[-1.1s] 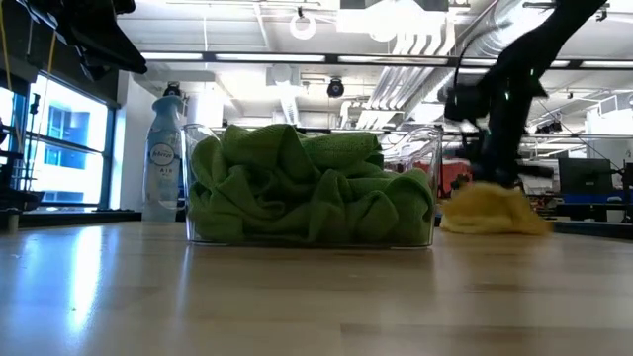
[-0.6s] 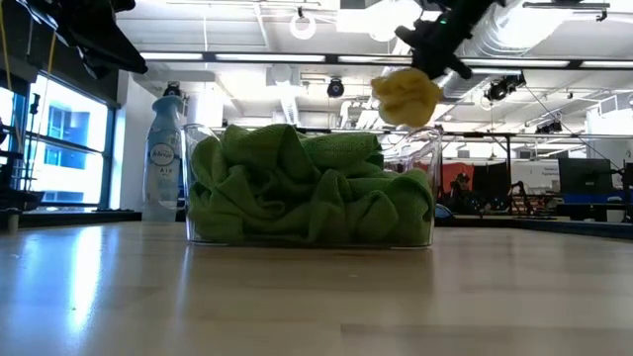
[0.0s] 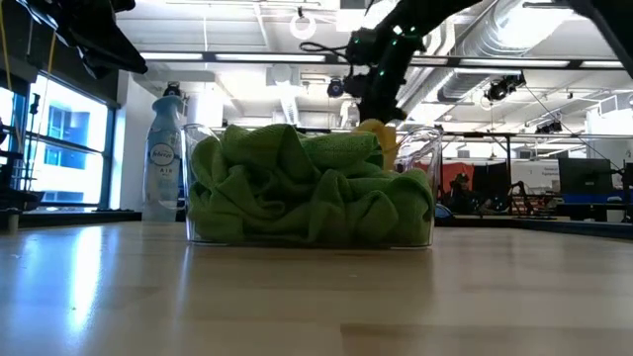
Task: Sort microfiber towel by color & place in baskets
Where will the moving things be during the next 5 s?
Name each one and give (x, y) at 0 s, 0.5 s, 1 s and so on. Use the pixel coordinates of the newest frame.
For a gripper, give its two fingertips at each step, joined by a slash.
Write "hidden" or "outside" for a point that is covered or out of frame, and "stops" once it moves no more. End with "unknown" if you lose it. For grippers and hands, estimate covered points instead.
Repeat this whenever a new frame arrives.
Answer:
robot's left gripper: (147, 72)/(146, 67) (147, 72)/(146, 67) (148, 73)/(147, 68) (148, 73)/(147, 68) (148, 73)/(147, 68) (172, 62)/(170, 58) (171, 62)/(166, 58) (156, 53)/(151, 50) (166, 86)/(163, 82) stops
robot's right gripper: (360, 140)/(361, 140) (350, 182)/(350, 182) (351, 202)/(352, 203) (352, 165)/(358, 167) (358, 130)/(364, 134) (390, 82)/(393, 90) (403, 67)/(406, 79) (402, 69)/(406, 80) (403, 66)/(405, 77) (411, 55)/(410, 55) (446, 75)/(445, 75)

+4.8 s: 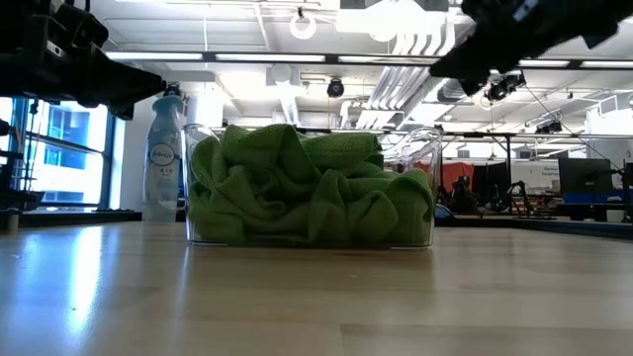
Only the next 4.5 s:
robot's right gripper: (427, 70)/(427, 70) (471, 76)/(471, 76) (498, 71)/(498, 71) (506, 97)/(506, 97) (516, 106)/(516, 106) stops

